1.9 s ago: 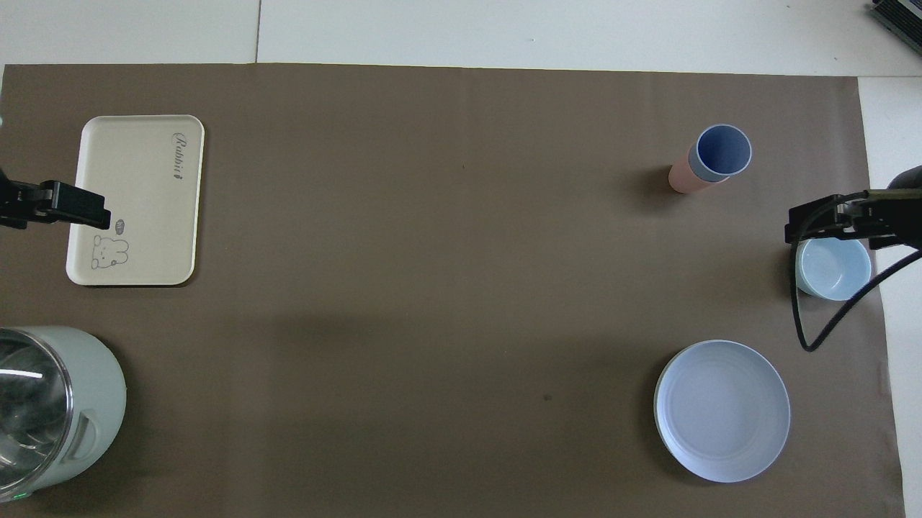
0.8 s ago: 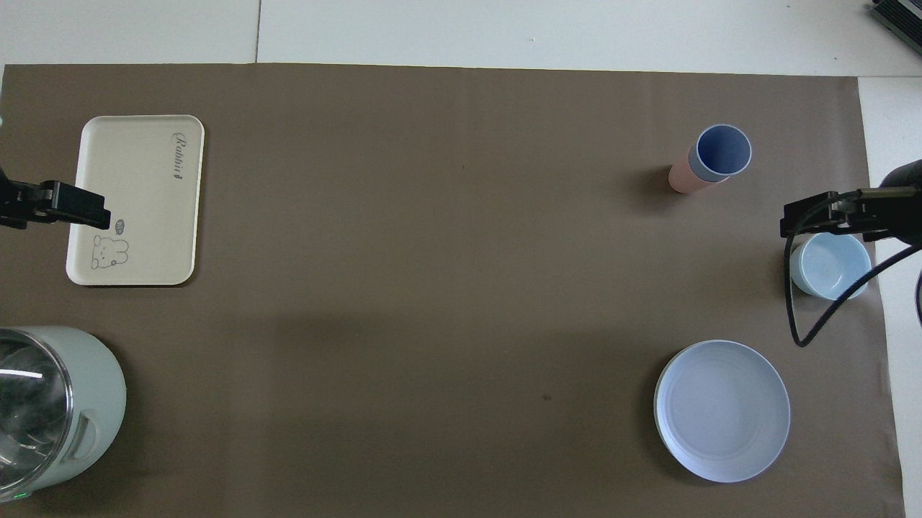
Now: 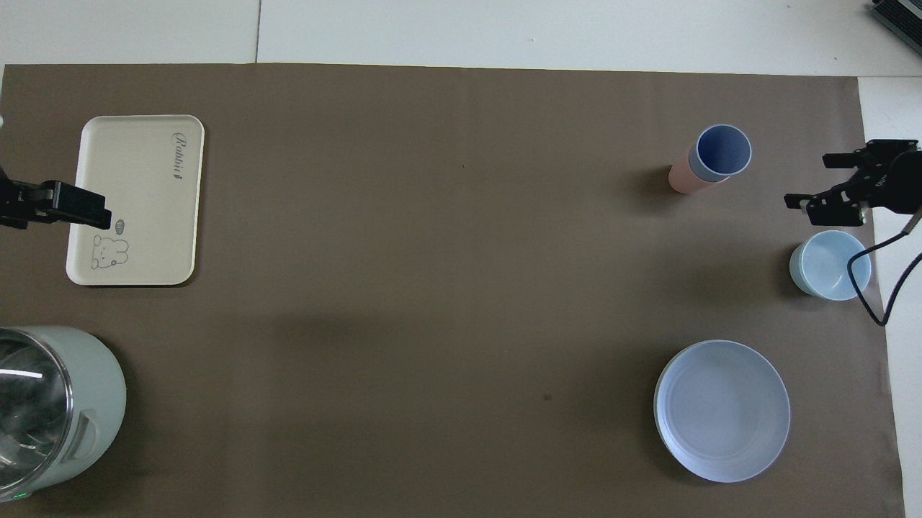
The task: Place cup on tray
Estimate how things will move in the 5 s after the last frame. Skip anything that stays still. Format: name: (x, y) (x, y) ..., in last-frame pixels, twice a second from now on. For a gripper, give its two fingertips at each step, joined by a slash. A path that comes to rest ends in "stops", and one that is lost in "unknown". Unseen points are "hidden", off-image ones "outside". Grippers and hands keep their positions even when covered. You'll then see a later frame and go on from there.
blue ribbed cup: (715, 155) (715, 155) (715, 155) (715, 155) (715, 155) (715, 155) (715, 153) (714, 152) (717, 136) (705, 104) (647, 105)
pink cup: (699, 167) (699, 167) (699, 167) (699, 167) (699, 167) (699, 167) (697, 166) (697, 165) (700, 151) (694, 128) (647, 132)
robot's left gripper: (101, 219)/(23, 220) (101, 218)/(22, 219) (101, 218)/(22, 219) (103, 218)/(24, 218) (103, 218)/(24, 218) (102, 216)/(23, 216) (100, 206)/(20, 207) (99, 204)/(20, 205) (115, 201)/(41, 203) (146, 168)/(82, 179) (225, 90)/(176, 117)
robot's right gripper: (828, 160)/(791, 198) (781, 154)/(751, 191) (756, 161)/(731, 197) (735, 155)/(712, 191) (723, 151)/(700, 187) (716, 147)/(692, 184) (707, 141)/(682, 178) (705, 142)/(683, 174) (710, 128)/(686, 158) (701, 105)/(669, 133) (662, 114)/(621, 137)

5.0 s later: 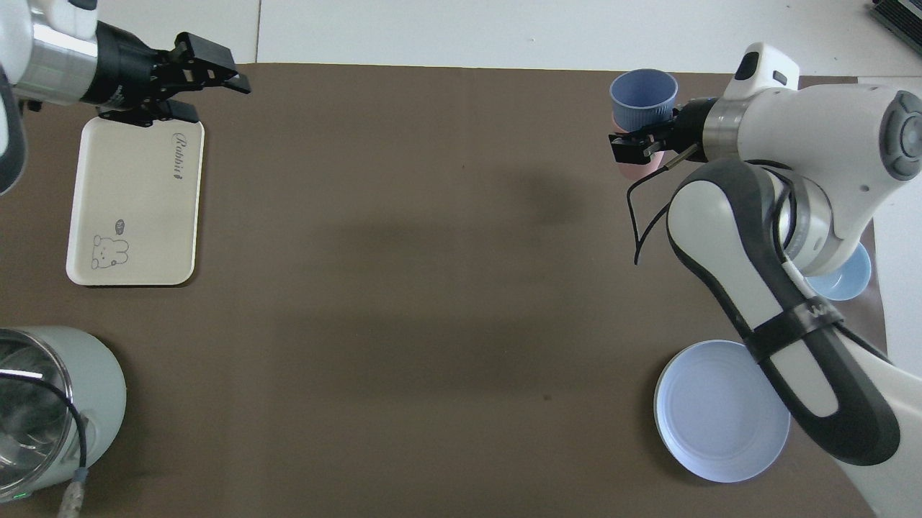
blue ribbed cup: (644, 105) (596, 124) (528, 159) (513, 170) (512, 172) (513, 171) (484, 136) (339, 81) (188, 90) (110, 144) (102, 175)
pink cup: (644, 132) (602, 153) (540, 186) (529, 196) (527, 199) (527, 199) (528, 196) (535, 185) (580, 150) (646, 123) (684, 126)
robot's left gripper: (237, 86)/(188, 114) (382, 48)/(337, 85) (479, 86)/(440, 114) (480, 133)/(451, 150) (503, 167)/(481, 178) (495, 176)/(491, 179) (470, 143)/(466, 146) (316, 70)/(311, 74) (145, 76)/(140, 78) (66, 145)/(61, 146) (72, 173)/(67, 174)
robot's right gripper: (658, 115)/(617, 138) (599, 137)/(553, 159) (553, 174)/(506, 199) (548, 181)/(502, 206) (550, 180)/(504, 206) (550, 180)/(503, 205) (552, 179)/(505, 204) (554, 177)/(508, 202) (603, 131)/(556, 155) (679, 98)/(640, 122) (702, 104)/(669, 130)

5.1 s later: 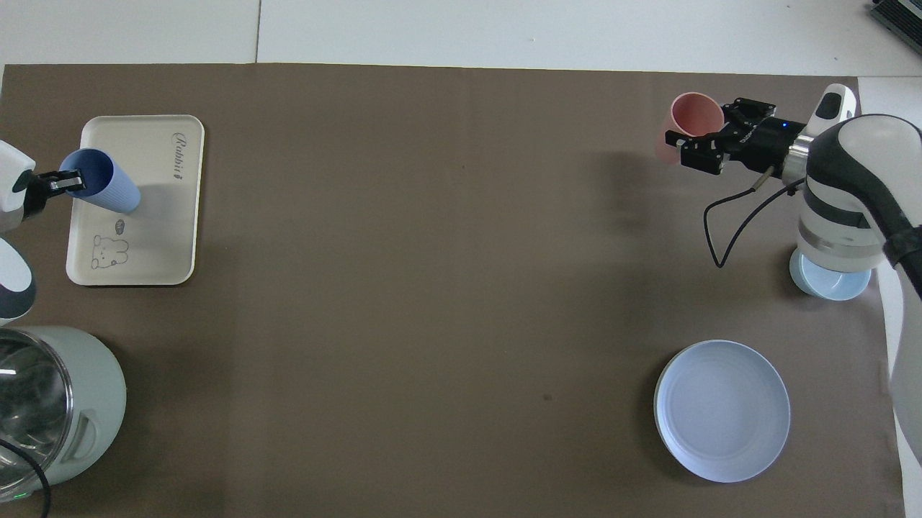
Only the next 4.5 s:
pink cup: (691, 127) (690, 143) (687, 168) (688, 175) stops
robot's left gripper: (76, 174)/(70, 175) (87, 162)/(41, 165) (78, 141)/(15, 146) (154, 161)/(80, 166) (98, 204)/(13, 211) (81, 216)/outside (83, 216)/outside (84, 215)/(0, 220) (89, 212)/(6, 216) (95, 213)/(13, 217)
robot's right gripper: (698, 108)/(668, 134) (693, 134)/(669, 165) (690, 154)/(669, 188) (694, 155)/(669, 194) (701, 145)/(675, 185) (716, 126)/(684, 163) (729, 124)/(681, 152) (820, 192)/(753, 193) (904, 242)/(823, 240) (897, 243)/(816, 242)

